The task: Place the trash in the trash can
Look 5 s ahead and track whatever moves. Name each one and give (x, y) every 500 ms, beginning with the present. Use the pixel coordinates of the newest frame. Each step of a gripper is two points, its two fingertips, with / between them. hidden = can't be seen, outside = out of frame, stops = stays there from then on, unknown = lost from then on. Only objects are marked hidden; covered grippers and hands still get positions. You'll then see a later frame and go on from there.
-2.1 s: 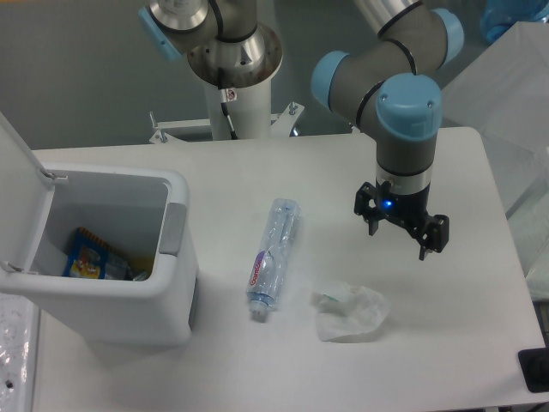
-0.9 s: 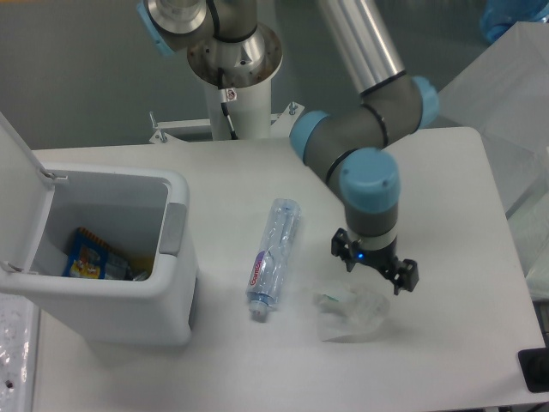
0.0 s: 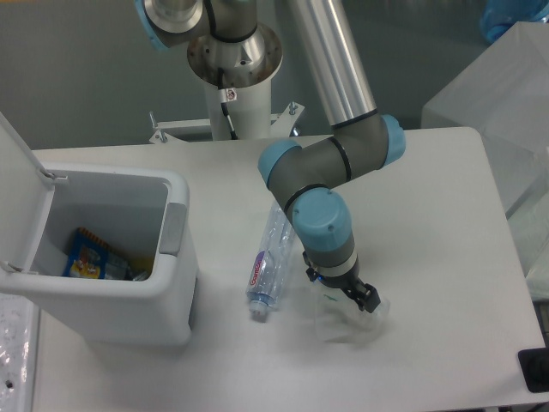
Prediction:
crumpled white plastic wrapper: (351, 312) (363, 302) (371, 299) (359, 293) (300, 280) (202, 244) (134, 237) (128, 275) (127, 280) stops
gripper: (366, 305)/(329, 278) (349, 298)/(342, 293) (356, 302)/(352, 300) (348, 297)/(343, 295) (296, 288)/(290, 286) (190, 249)/(182, 245) (106, 207)/(97, 200) (103, 204)/(54, 164) (247, 231)/(186, 203) (352, 286)/(293, 268) (337, 311)/(287, 298)

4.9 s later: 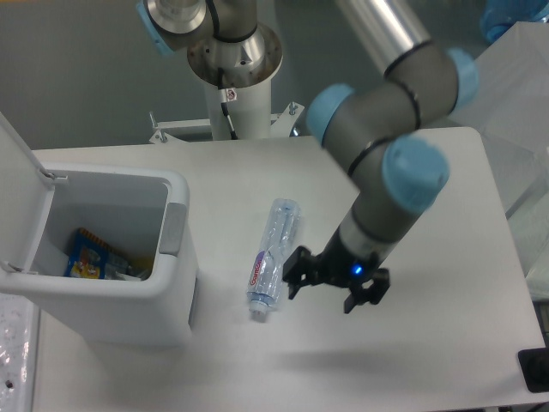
clear plastic bottle: (274, 257) (274, 257) hidden hidden hidden hidden hidden (294, 286) (235, 252) (176, 217) (120, 189)
gripper: (349, 306)/(297, 293) (312, 305)/(266, 292) (288, 316)/(244, 301) (278, 316)/(239, 305) (261, 309)/(252, 306) (256, 306)/(256, 306) (283, 309)/(283, 309) (304, 338)/(304, 338) (258, 298)/(258, 298) (163, 213)/(163, 213) (75, 151)/(75, 151)

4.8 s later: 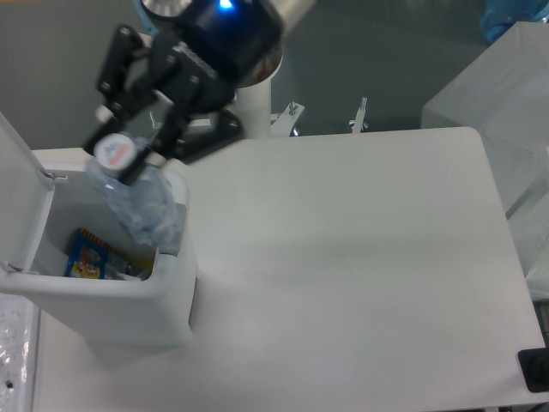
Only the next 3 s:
clear plastic bottle: (136, 194) (88, 179) (109, 225) (93, 244) stops
gripper: (111, 168)/(111, 168) (49, 152)/(49, 152) (75, 203)/(62, 188) (151, 233)/(101, 180) (337, 261)/(275, 228) (419, 271)/(360, 255) (422, 251)/(374, 226)

